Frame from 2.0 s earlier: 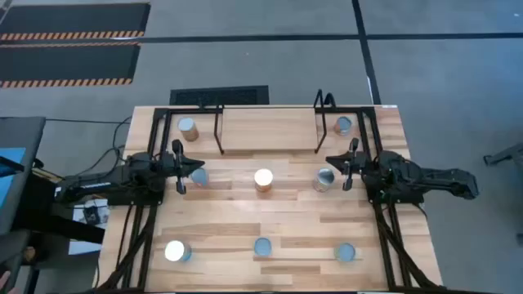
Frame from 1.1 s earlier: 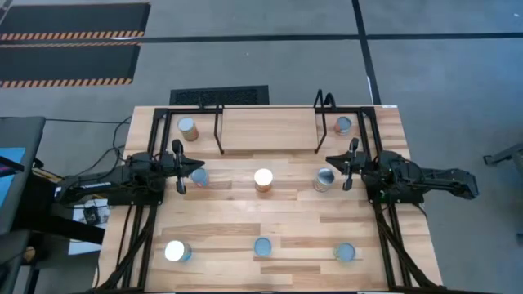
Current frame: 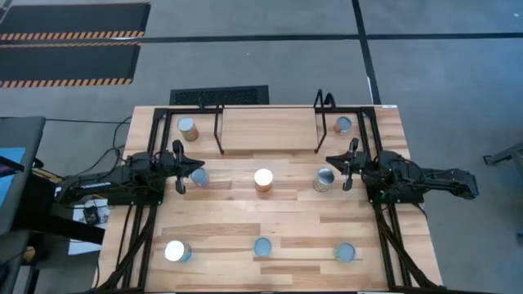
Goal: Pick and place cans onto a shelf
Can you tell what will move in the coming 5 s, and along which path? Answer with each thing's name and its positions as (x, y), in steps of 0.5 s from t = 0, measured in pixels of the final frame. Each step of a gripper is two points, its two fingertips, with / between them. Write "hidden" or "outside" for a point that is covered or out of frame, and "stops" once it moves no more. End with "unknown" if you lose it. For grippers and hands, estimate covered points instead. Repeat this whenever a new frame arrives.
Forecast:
small pink and blue can: (199, 177) (199, 177) (199, 177) (199, 177) hidden hidden hidden hidden hidden (245, 162) (256, 132)
robot's left gripper: (205, 164)/(205, 164) (201, 169)/(201, 169) (208, 173)/(208, 173) (213, 171)/(213, 171) (214, 177)/(214, 178) (207, 177)/(207, 181) (203, 180)/(204, 184) (203, 178)/(204, 182) (203, 179)/(204, 182) (225, 184)/(225, 184) (255, 134)/(255, 134)

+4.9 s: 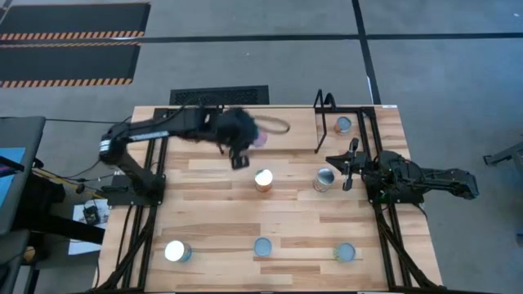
small pink and blue can: (257, 138) (253, 109) hidden hidden hidden hidden hidden hidden hidden (240, 112) (240, 112)
robot's left gripper: (252, 142)/(252, 142) (251, 114)/(251, 114) (244, 109)/(244, 109) (243, 111)/(243, 111) (243, 113)/(243, 113) (242, 114)/(242, 114) (242, 116)/(242, 116) (242, 115)/(243, 117) (246, 106)/(247, 109) (264, 112)/(264, 112) (281, 121)/(281, 121)

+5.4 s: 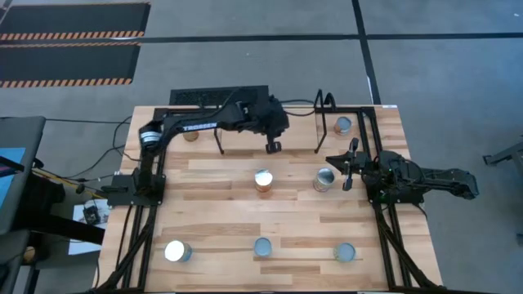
tall orange can: (263, 180) (263, 180) (263, 180) (263, 180) (263, 180) (263, 181) (262, 181) (262, 180) (260, 165) (260, 126) (260, 114)
robot's left gripper: (283, 131)/(283, 131) (263, 151)/(263, 151) (239, 168)/(239, 168) (227, 167)/(227, 167) (225, 165)/(225, 165) (225, 166)/(225, 166) (225, 166)/(225, 166) (225, 167)/(225, 167) (224, 160)/(224, 160) (223, 154)/(223, 154) (223, 155)/(223, 155)
robot's right gripper: (326, 160)/(326, 157) (326, 159)/(327, 157) (333, 155)/(333, 152) (316, 157)/(316, 157) (284, 170)/(284, 168) (271, 187)/(270, 180) (266, 192)/(265, 180) (265, 187)/(265, 183) (260, 173)/(260, 172) (255, 123)/(255, 122) (255, 114)/(255, 113)

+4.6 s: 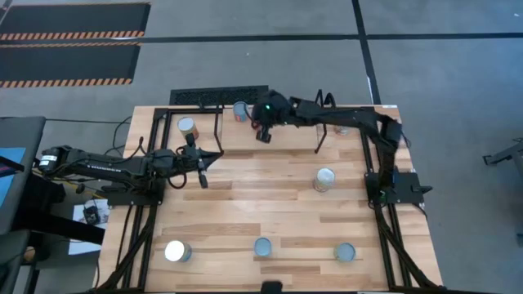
robot's right gripper: (255, 119)/(255, 119) (255, 113)/(255, 112) (257, 110)/(257, 109) (254, 110)/(256, 105) (262, 106)/(262, 105) (293, 131)/(293, 131) (344, 122)/(344, 122) (346, 124)/(350, 124) (342, 118)/(345, 117) (338, 122)/(341, 121) (336, 124)/(342, 122)

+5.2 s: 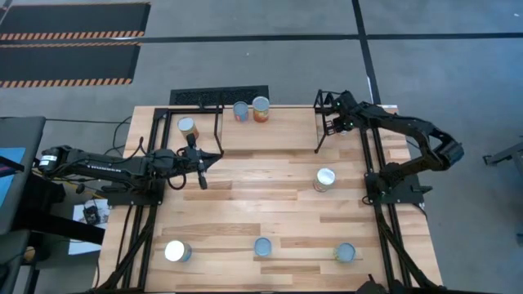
small red and white can: (342, 126) (344, 122) (346, 120) hidden (289, 107) (283, 115) stops
robot's right gripper: (336, 125)/(341, 123) (338, 123)/(340, 122) (344, 107)/(345, 106) (320, 82)/(321, 81) (284, 112)/(285, 112) (276, 116)/(276, 116) (279, 115)/(280, 114) (278, 116)/(279, 115) (277, 117)/(279, 114) (276, 113)/(278, 108) (276, 132)/(276, 132)

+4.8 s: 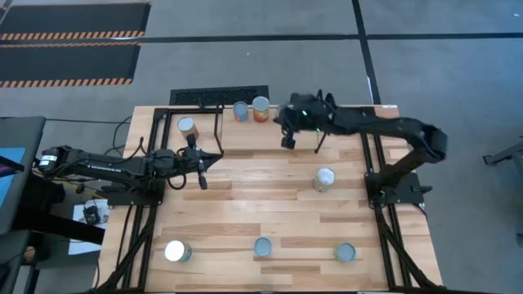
tall pale-labelled can: (324, 180) (324, 180) (324, 180) (324, 180) (324, 180) (322, 179) (314, 163) (305, 144) (296, 124) (299, 116) (301, 114)
robot's right gripper: (274, 120)/(274, 119) (286, 159)/(286, 159) (317, 176)/(318, 174) (322, 183)/(325, 174) (321, 180)/(323, 174) (321, 188)/(324, 177) (322, 180)/(322, 179) (302, 167)/(302, 167) (298, 126)/(298, 126) (300, 118)/(300, 118) (302, 115)/(302, 115)

